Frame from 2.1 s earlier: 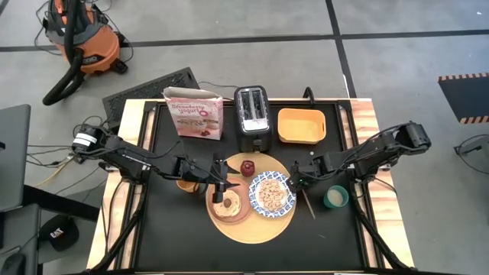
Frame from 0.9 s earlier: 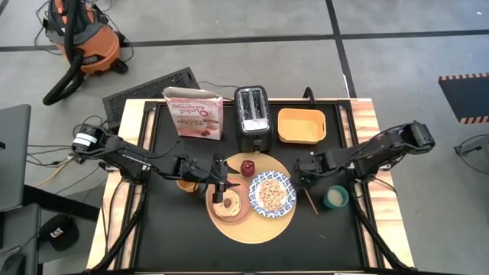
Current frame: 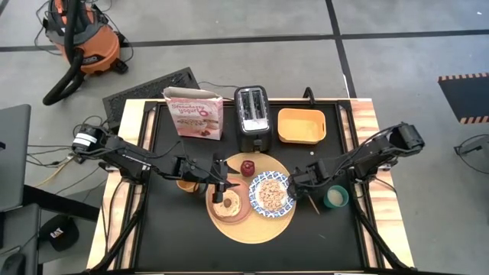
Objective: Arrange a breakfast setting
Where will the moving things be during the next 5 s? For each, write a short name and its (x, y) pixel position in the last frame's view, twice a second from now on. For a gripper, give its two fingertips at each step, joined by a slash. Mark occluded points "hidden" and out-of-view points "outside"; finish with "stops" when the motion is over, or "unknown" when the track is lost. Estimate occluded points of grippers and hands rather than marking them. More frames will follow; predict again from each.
robot's right gripper: (304, 190)/(306, 190) (304, 190)/(306, 190) (303, 190)/(305, 190) (303, 188)/(310, 187) (309, 162)/(316, 159) (311, 156)/(317, 154) (312, 151)/(318, 150) (309, 150)/(316, 149) (307, 151)/(313, 150) (309, 153)/(312, 152) (310, 155)/(313, 154)

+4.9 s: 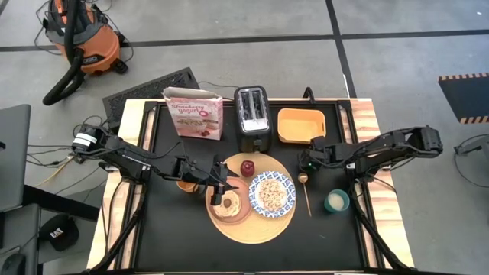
robot's left gripper: (240, 178)/(239, 188) (240, 178)/(239, 188) (240, 178)/(239, 188) (240, 178)/(239, 188) (240, 178)/(239, 188) (240, 178)/(239, 188) (240, 178)/(239, 188) (240, 178)/(239, 188) (240, 177)/(239, 187) (220, 170)/(219, 174) (200, 159)/(200, 159)
robot's right gripper: (309, 154)/(313, 153) (308, 155)/(310, 154) (310, 157)/(313, 156) (311, 156)/(317, 154) (310, 158)/(314, 157) (310, 158)/(312, 157) (298, 161)/(300, 160) (273, 188)/(274, 186) (273, 195)/(276, 187) (283, 172)/(284, 164) (293, 158)/(293, 158)

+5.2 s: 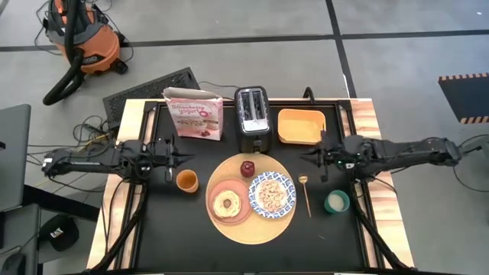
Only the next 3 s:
robot's right gripper: (298, 156)/(298, 154) (310, 150)/(310, 149) (308, 146)/(308, 145) stops

